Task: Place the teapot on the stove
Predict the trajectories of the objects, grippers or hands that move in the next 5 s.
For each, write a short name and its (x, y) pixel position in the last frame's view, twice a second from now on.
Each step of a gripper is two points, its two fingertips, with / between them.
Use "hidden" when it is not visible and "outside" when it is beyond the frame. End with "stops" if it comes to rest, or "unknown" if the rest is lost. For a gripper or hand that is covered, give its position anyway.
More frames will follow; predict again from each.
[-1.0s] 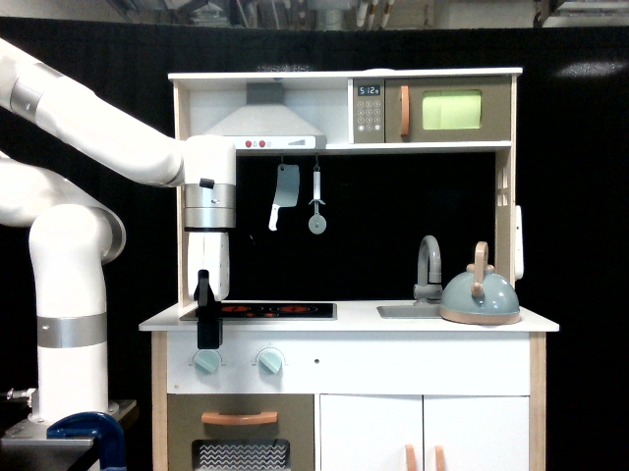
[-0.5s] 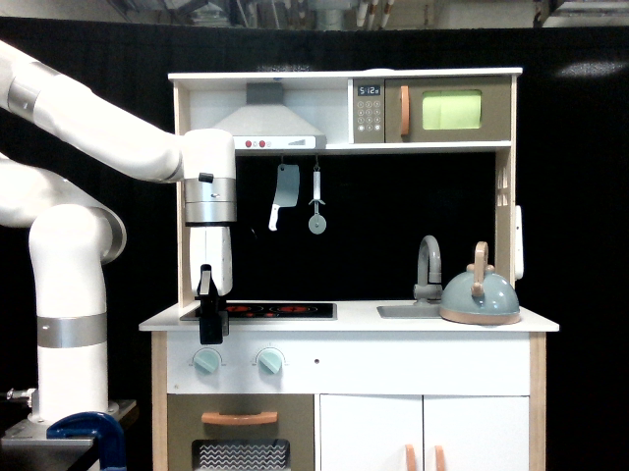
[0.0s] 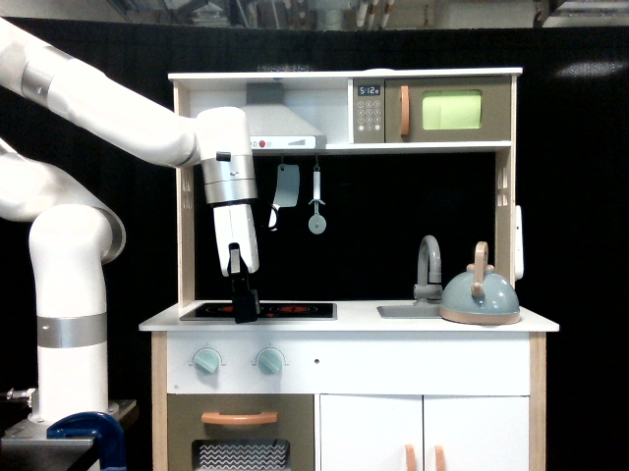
gripper: (251, 309)/(246, 318) (290, 292)/(307, 300) (348, 268)/(393, 274) (374, 255)/(428, 262) (407, 243)/(463, 251) (430, 242)/(487, 249) (435, 242)/(492, 250) (440, 244)/(497, 253) (447, 247)/(503, 256) (453, 248)/(507, 256) (453, 251)/(505, 260)

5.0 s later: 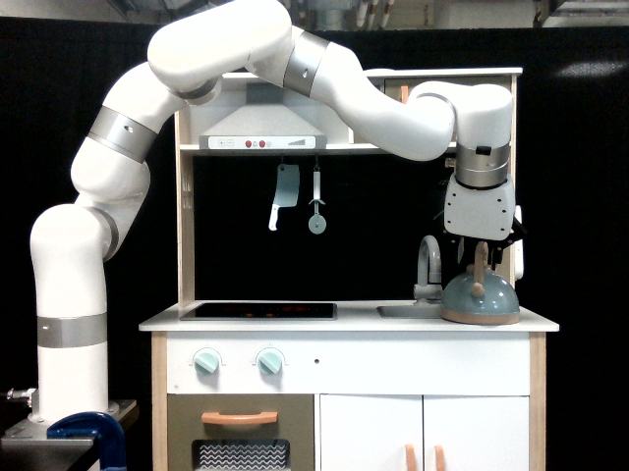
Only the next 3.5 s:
blue toy teapot: (480, 291) (475, 291) (469, 290) (359, 286) (249, 281) (229, 283) stops
gripper: (453, 251)/(505, 260) (470, 259)/(483, 261) (473, 253)/(473, 253) (361, 250)/(361, 250) (263, 252)/(263, 252) (231, 254)/(231, 254) (213, 250)/(241, 255) (205, 231)/(245, 237)

